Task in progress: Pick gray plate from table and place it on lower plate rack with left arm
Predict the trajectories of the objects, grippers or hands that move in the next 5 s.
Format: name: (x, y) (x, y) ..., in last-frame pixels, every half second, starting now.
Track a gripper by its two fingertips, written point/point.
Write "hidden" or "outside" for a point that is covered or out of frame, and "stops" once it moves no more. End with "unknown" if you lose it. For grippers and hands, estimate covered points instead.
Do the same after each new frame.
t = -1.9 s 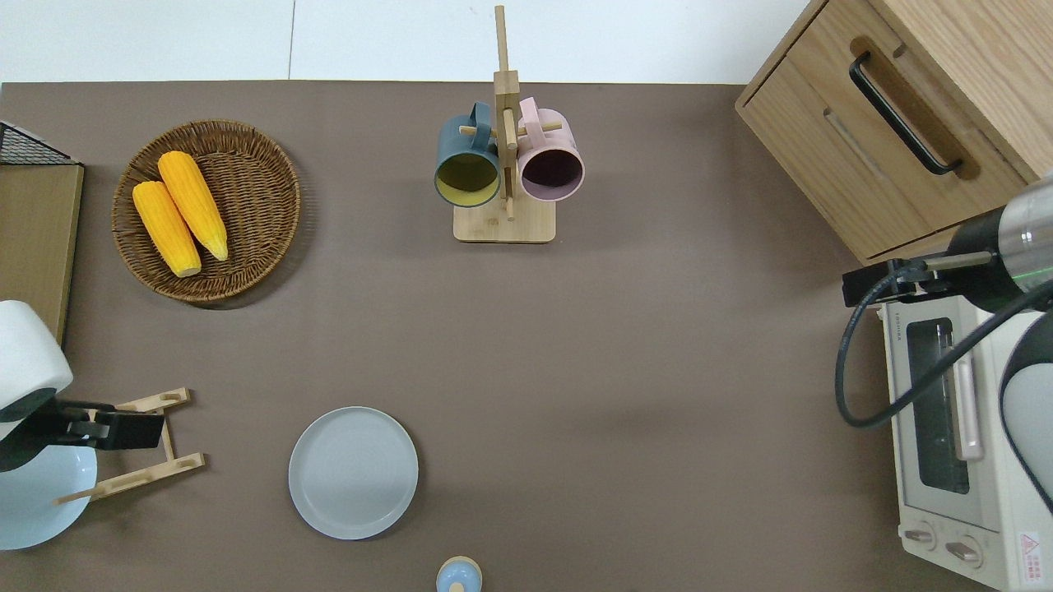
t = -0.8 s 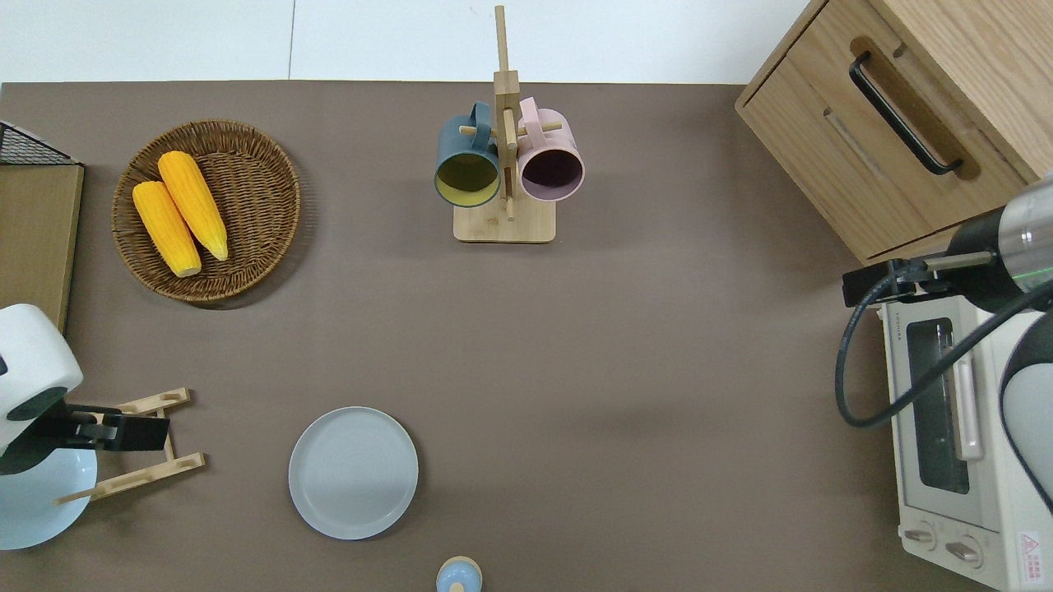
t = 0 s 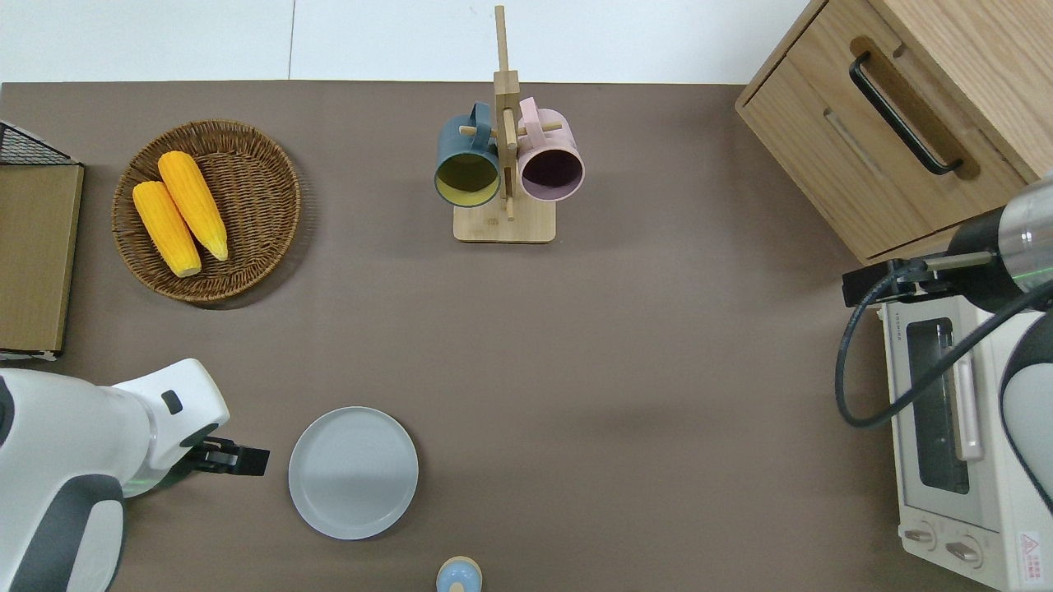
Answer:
gray plate: (354, 472) (354, 472) (354, 472) (354, 472) (357, 471) (358, 470) (349, 476) (325, 490) (262, 504) (183, 505) (111, 494)
robot's left gripper: (256, 460)/(184, 448) (293, 469)/(229, 459) (310, 471)/(250, 459) (331, 467)/(274, 455) (322, 462)/(294, 456) (311, 459)/(305, 458) (299, 464)/(293, 463) (266, 479)/(262, 478) (203, 502)/(198, 501) (108, 513)/(102, 512) (8, 509)/outside

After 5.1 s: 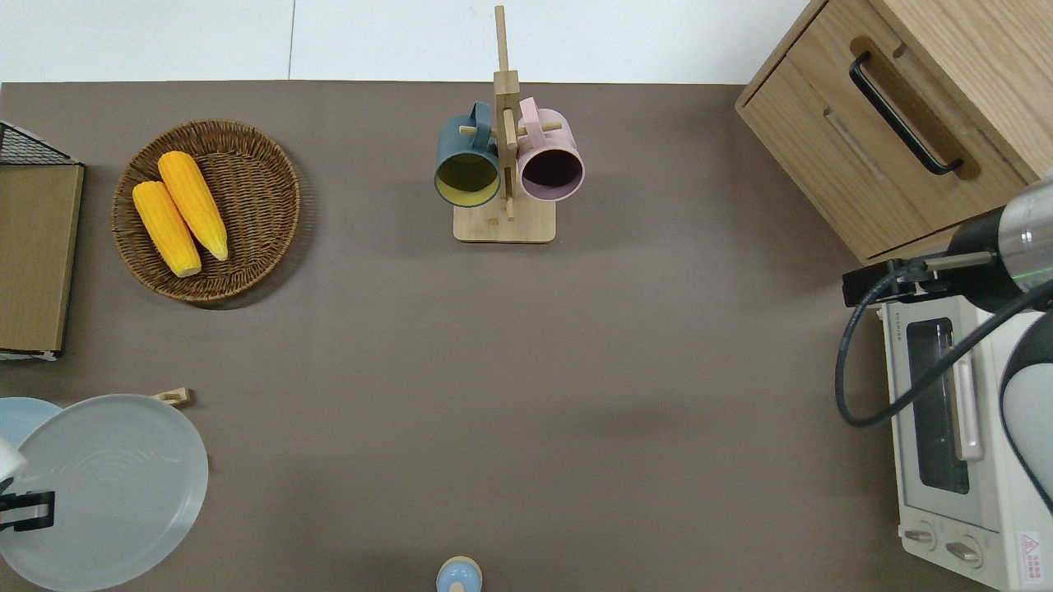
gray plate: (102, 492) (71, 472) (82, 467) (79, 470) (87, 470) (97, 462) (107, 455) (116, 449) stops
robot's left gripper: (3, 509)/outside outside (15, 510)/(7, 513) (3, 518)/outside (23, 517)/(16, 520) (38, 504)/(32, 507) (56, 489)/(50, 492) (69, 483)/(63, 486) (88, 475)/(63, 487) (121, 458)/(41, 501) (154, 438)/(75, 487)

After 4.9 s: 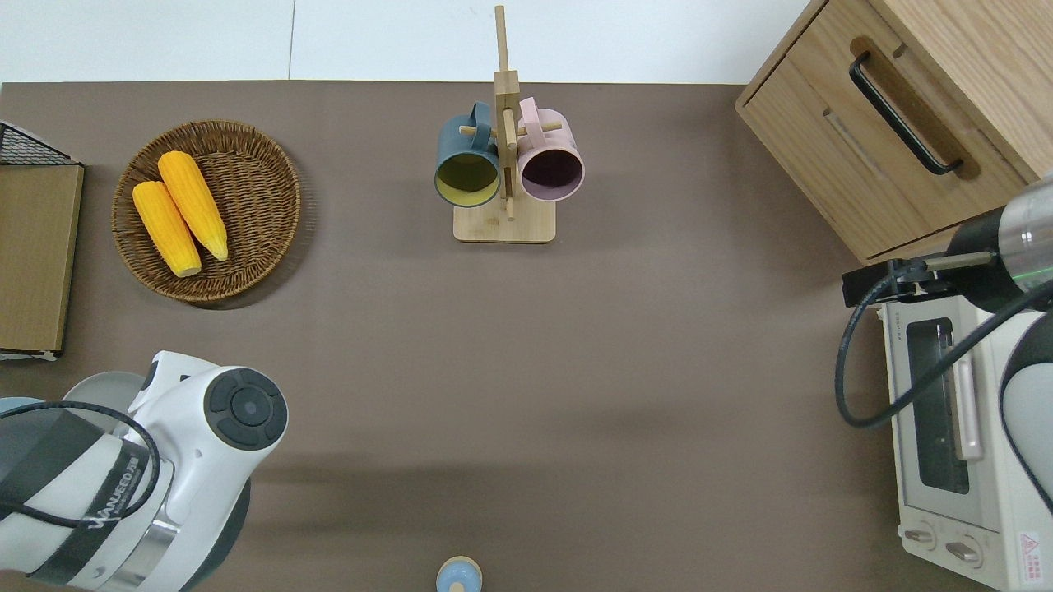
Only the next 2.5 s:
robot's left gripper: (139, 452)/(60, 498) (184, 419)/(96, 468) (213, 414)/(113, 447) (228, 406)/(132, 409) (236, 416)/(141, 403) (225, 410)/(128, 398)

